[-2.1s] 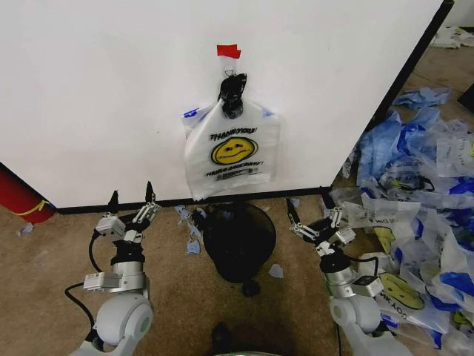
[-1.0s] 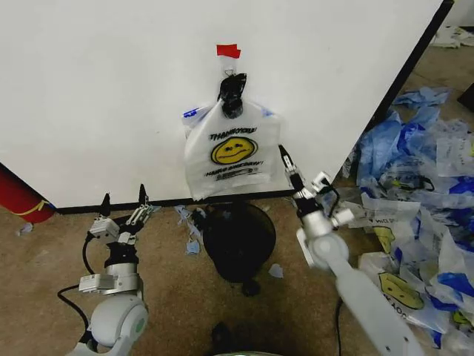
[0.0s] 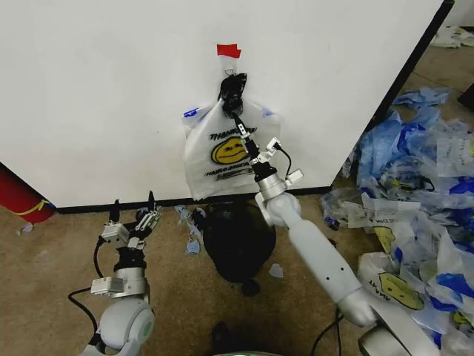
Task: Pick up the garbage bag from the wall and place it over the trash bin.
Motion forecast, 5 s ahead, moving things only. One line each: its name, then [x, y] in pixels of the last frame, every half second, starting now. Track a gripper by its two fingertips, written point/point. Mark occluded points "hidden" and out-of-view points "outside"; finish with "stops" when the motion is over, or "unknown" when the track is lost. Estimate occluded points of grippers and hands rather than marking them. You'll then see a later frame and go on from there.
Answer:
white smiley plastic bag with blue handles: [233, 151] [233, 151] [232, 151] [232, 151] [232, 151] [231, 151] [230, 150] [230, 149] [237, 148] [241, 153] [242, 157]
robot's left gripper: [118, 201]/[149, 193] [119, 205]/[150, 197] [121, 209]/[153, 201] [122, 210]/[154, 202] [123, 210]/[155, 202] [124, 210]/[155, 202] [125, 208]/[157, 201] stops
robot's right gripper: [240, 122]/[237, 114] [236, 110]/[233, 102] [234, 102]/[232, 96] [235, 104]/[235, 102] [237, 108]/[237, 108] [241, 116]/[241, 116] [248, 136]/[248, 136] [252, 155]/[252, 155] [261, 170]/[261, 170] [260, 183]/[260, 183] [263, 200]/[263, 200]

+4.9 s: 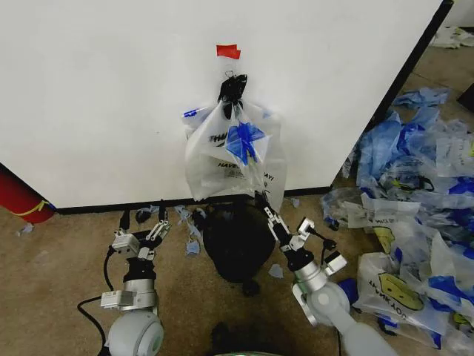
white smiley plastic bag with blue handles: [241, 156] [243, 160] [243, 164] [243, 167] [243, 171] [243, 169] [243, 166] [242, 162] stops
robot's left gripper: [128, 208]/[160, 201] [129, 208]/[161, 201] [129, 208]/[161, 201] [133, 207]/[165, 201] [134, 208]/[166, 201] [136, 210]/[168, 203] [140, 205]/[172, 199] [170, 185]/[200, 186] [187, 144]/[217, 146] [228, 155]/[256, 164] [227, 147]/[254, 155]
robot's right gripper: [261, 198]/[261, 198] [264, 218]/[264, 218] [263, 228]/[263, 228] [262, 237]/[262, 237] [261, 249]/[261, 250] [260, 254]/[260, 254] [265, 219]/[265, 219] [260, 208]/[260, 208] [257, 215]/[257, 215] [262, 219]/[262, 219] [263, 219]/[263, 219]

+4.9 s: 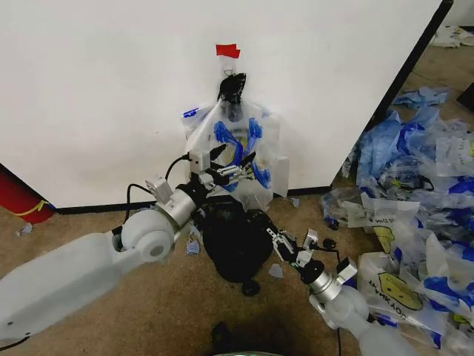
white smiley plastic bag with blue handles: [246, 161] [246, 161] [246, 162] [245, 162] [239, 160] [232, 158] [224, 158] stops
robot's left gripper: [226, 146]/[253, 153] [232, 150]/[250, 156] [233, 160]/[237, 162] [232, 161]/[232, 161] [222, 157]/[222, 157] [203, 153]/[204, 153] [195, 148]/[195, 148] [192, 148]/[192, 148] stops
robot's right gripper: [262, 219]/[262, 219] [265, 219]/[265, 219] [265, 218]/[265, 218] [264, 218]/[264, 218] [274, 212]/[271, 215] [287, 167]/[273, 180] [257, 152]/[239, 168] [237, 156]/[218, 171] [233, 157]/[220, 169] [227, 162]/[218, 171] [219, 169]/[216, 172]

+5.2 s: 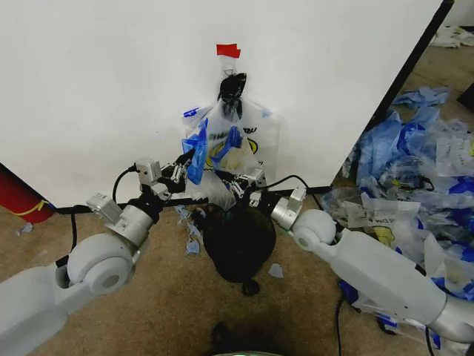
white smiley plastic bag with blue handles: [221, 159] [221, 158] [224, 155] [231, 153] [234, 151] [229, 154] stops
robot's left gripper: [192, 150]/[192, 150] [192, 151]/[192, 151] [189, 152]/[189, 152] [192, 152]/[192, 152] [193, 153]/[193, 153] [192, 154]/[192, 154] [191, 154]/[191, 154] [191, 154]/[191, 154] [191, 157]/[191, 157] [194, 159]/[194, 159] [195, 160]/[195, 160]
robot's right gripper: [218, 172]/[218, 172] [224, 166]/[224, 166] [262, 155]/[262, 155] [284, 156]/[284, 156] [294, 162]/[292, 161] [293, 152]/[279, 158] [280, 154]/[261, 177] [259, 153]/[242, 180] [253, 151]/[240, 171] [247, 168]/[244, 173] [252, 165]/[249, 169]

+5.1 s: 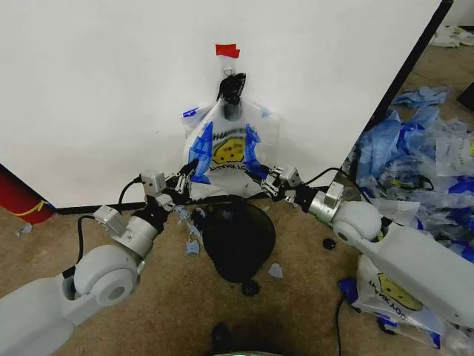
white smiley plastic bag with blue handles: [226, 155] [223, 156] [226, 155] [232, 154] [237, 154] [239, 167] [238, 174] [239, 187] [237, 185] [236, 164] [237, 164]
robot's left gripper: [196, 160]/[196, 160] [195, 163]/[196, 163] [194, 162]/[194, 162] [192, 164]/[192, 164] [192, 165]/[192, 165] [200, 191]/[200, 191] [199, 199]/[199, 199] [198, 204]/[198, 204] [193, 170]/[193, 170] [168, 136]/[168, 136] [157, 121]/[157, 121]
robot's right gripper: [253, 166]/[249, 171] [249, 169]/[247, 172] [250, 174]/[250, 174] [263, 136]/[263, 136] [292, 126]/[292, 126] [283, 163]/[283, 163] [278, 169]/[278, 169] [275, 182]/[275, 182] [285, 155]/[285, 155] [296, 123]/[296, 123] [304, 107]/[304, 107]

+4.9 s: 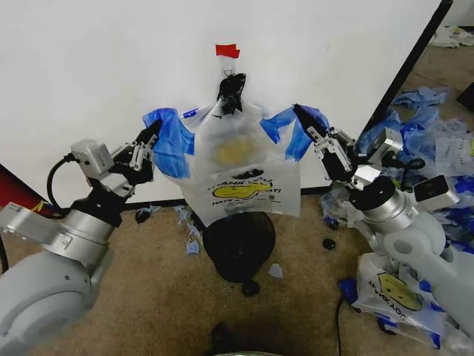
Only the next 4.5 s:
white smiley plastic bag with blue handles: [238, 159] [233, 184] [228, 193] [227, 199] [227, 208] [229, 217] [231, 226] [234, 232] [238, 234] [241, 235]
robot's left gripper: [157, 121]/[157, 121] [171, 149]/[171, 149] [179, 158]/[180, 158] [185, 171]/[186, 171] [176, 184]/[177, 184] [172, 215]/[172, 215] [173, 227]/[173, 227] [177, 239]/[177, 239] [185, 241]/[185, 241] [198, 238]/[198, 238]
robot's right gripper: [304, 109]/[304, 109] [284, 134]/[284, 134] [273, 133]/[273, 133] [274, 149]/[274, 149] [274, 170]/[273, 170] [277, 189]/[277, 189] [286, 218]/[286, 218] [286, 234]/[286, 235] [288, 243]/[288, 243] [287, 250]/[287, 250]

